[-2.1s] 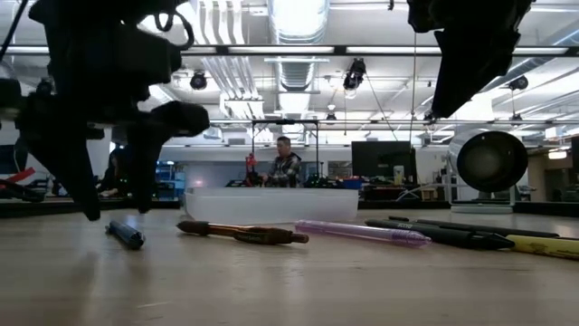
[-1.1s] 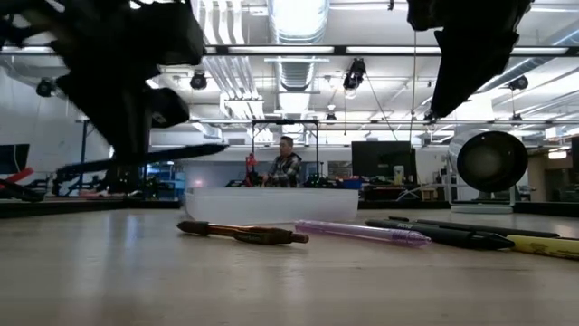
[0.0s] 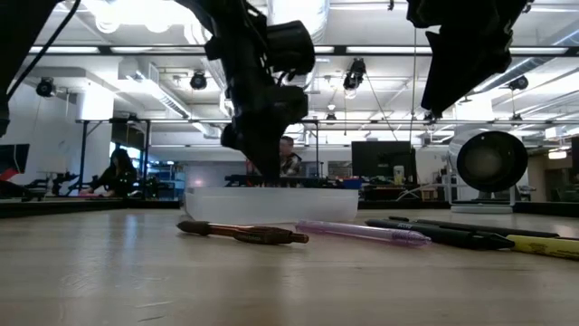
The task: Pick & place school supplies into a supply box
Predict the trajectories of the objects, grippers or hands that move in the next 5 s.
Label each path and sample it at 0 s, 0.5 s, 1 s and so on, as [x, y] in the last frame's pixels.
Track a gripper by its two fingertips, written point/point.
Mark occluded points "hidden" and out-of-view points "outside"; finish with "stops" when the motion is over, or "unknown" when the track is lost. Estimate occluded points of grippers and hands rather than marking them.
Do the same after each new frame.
orange-brown pen: [242, 233] [242, 233] [242, 233] [242, 233] [242, 233] [236, 235] [232, 229] [241, 201] [249, 185] [255, 183] [259, 182]
robot's left gripper: [268, 178]/[269, 178] [253, 194]/[255, 193] [263, 140]/[262, 130] [213, 131]/[190, 119] [225, 161]/[202, 155] [217, 213]/[192, 213] [221, 235]/[210, 237] [220, 220]/[219, 220] [233, 175]/[233, 174] [263, 155]/[263, 155] [252, 184]/[258, 181]
robot's right gripper: [425, 110]/[434, 114] [425, 111]/[434, 113] [422, 110]/[432, 112] [422, 112]/[432, 114] [424, 113]/[432, 115] [427, 114]/[434, 116] [428, 117]/[436, 118] [428, 117]/[436, 118] [428, 117]/[436, 118] [429, 118]/[437, 118] [431, 128]/[441, 128]

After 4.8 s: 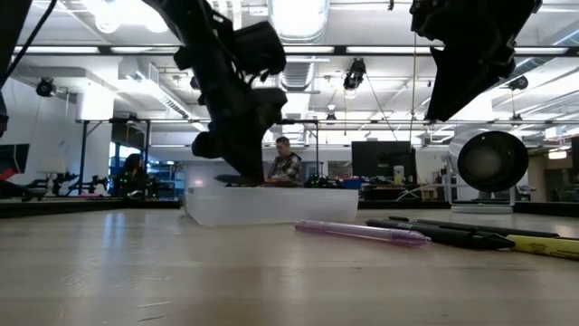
slim black pen: [487, 229] [487, 229] [487, 229] [487, 229] [492, 229] [497, 229] [420, 210] [343, 190] [267, 171] hidden hidden
black pen with clip: [452, 233] [452, 233] [452, 233] [452, 233] [444, 233] [436, 234] stops
black click pen: [427, 233] [427, 233] [427, 233] [427, 233] [419, 233] [411, 233] stops
robot's left gripper: [254, 180]/[255, 179] [261, 167]/[270, 162] [257, 77]/[258, 64] [197, 74]/[194, 60] [171, 52]/[167, 36] [176, 44]/[171, 28] [175, 68]/[175, 53] [164, 62]/[165, 44] [156, 34]/[155, 14] [155, 39]/[154, 20] [151, 52]/[150, 34]
robot's right gripper: [430, 121]/[439, 122] [436, 133]/[446, 132] [438, 152]/[454, 162] [449, 213]/[475, 214] [450, 247]/[477, 243] [479, 249]/[481, 248] [390, 139]/[390, 138] [301, 144]/[301, 143] [267, 173]/[266, 172] [265, 164]/[261, 159] [318, 118]/[327, 120]

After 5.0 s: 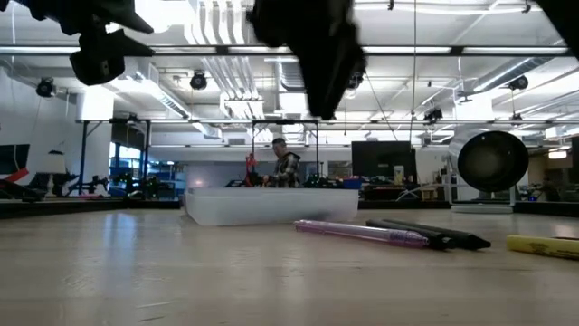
slim dark pen: [572, 239] [572, 239] [572, 239] [572, 239] [570, 239] [564, 238] [398, 142] [301, 135] [267, 162] hidden hidden
robot's left gripper: [151, 52]/[150, 34] [148, 67]/[148, 50] [149, 67]/[148, 50] [149, 67]/[148, 50] [149, 67]/[148, 50] [149, 67]/[148, 50] [150, 72]/[149, 55] [155, 41]/[154, 22] [151, 8]/outside [154, 13]/outside [152, 22]/[149, 2]
robot's right gripper: [318, 118]/[327, 120] [518, 63]/[532, 79] outside outside outside outside [386, 128]/[386, 129] [296, 132]/[295, 132] [271, 171]/[270, 170] [272, 176]/[264, 171] [304, 137]/[307, 141]

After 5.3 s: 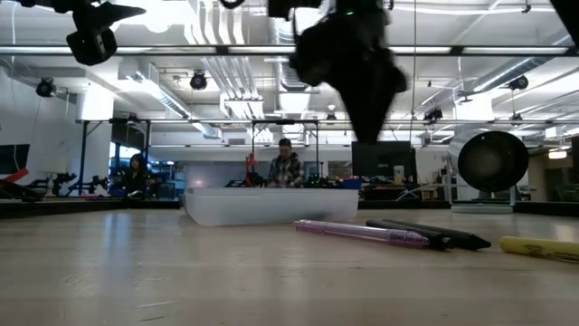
black pen with clip: [436, 234] [436, 234] [436, 234] [438, 233] [445, 233] [410, 196] [348, 148] [289, 109] [282, 128] [269, 157] hidden
robot's left gripper: [152, 23]/[149, 4] [151, 25]/[148, 5] [152, 27]/[149, 8] [158, 38]/[156, 19] stops
robot's right gripper: [363, 141]/[373, 144] [426, 176]/[455, 177] [423, 209]/[447, 209] [417, 229]/[440, 229] [428, 255]/[442, 254] [405, 221]/[407, 221] [306, 107]/[307, 108] [272, 100]/[273, 101] [302, 142]/[302, 142] [272, 157]/[272, 156] [262, 179]/[261, 178]

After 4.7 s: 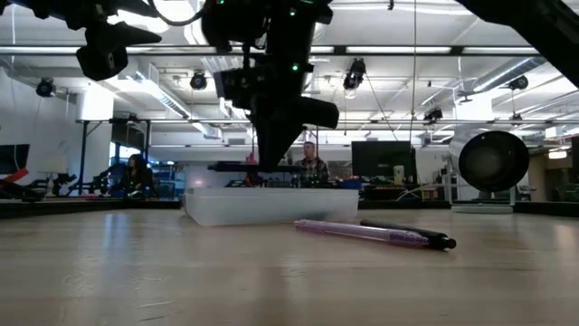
yellow highlighter: hidden hidden hidden hidden hidden hidden hidden hidden [553, 228] [484, 158] [364, 148]
robot's left gripper: [158, 39]/[157, 20] [159, 39]/[157, 21] [159, 39]/[157, 21] [159, 39]/[157, 21] [159, 39]/[157, 21] [159, 40]/[157, 21] [159, 40]/[157, 21] [158, 40]/[157, 22] [158, 41]/[157, 22] [158, 41]/[157, 22] [161, 28]/[160, 8]
robot's right gripper: [267, 170]/[266, 169] [270, 185]/[265, 182] [283, 147]/[277, 144] [357, 140]/[349, 141] [468, 161]/[471, 164] outside outside outside outside [446, 162]/[446, 162] [318, 122]/[318, 122]

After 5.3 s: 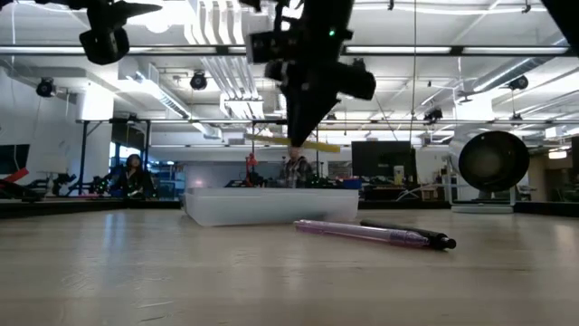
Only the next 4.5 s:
yellow highlighter: [292, 142] [267, 168] hidden hidden hidden hidden hidden hidden hidden hidden
black click pen: [409, 233] [409, 233] [409, 233] [409, 233] [409, 233] [409, 233] [409, 233] [411, 233] [418, 229] [391, 185]
robot's left gripper: [161, 9]/outside [160, 8]/outside [161, 8]/outside [161, 8]/outside [160, 10]/outside [160, 14]/outside [160, 15]/outside [160, 17]/outside [160, 20]/[157, 0] [160, 21]/[158, 1]
robot's right gripper: [295, 144]/[294, 144] [270, 170]/[268, 169] [272, 173]/[266, 170] [278, 138]/[273, 136] [341, 125]/[333, 125] [418, 152]/[434, 157] [396, 194]/[424, 200] [382, 228]/[406, 230] [405, 253]/[412, 252] [359, 181]/[360, 181]

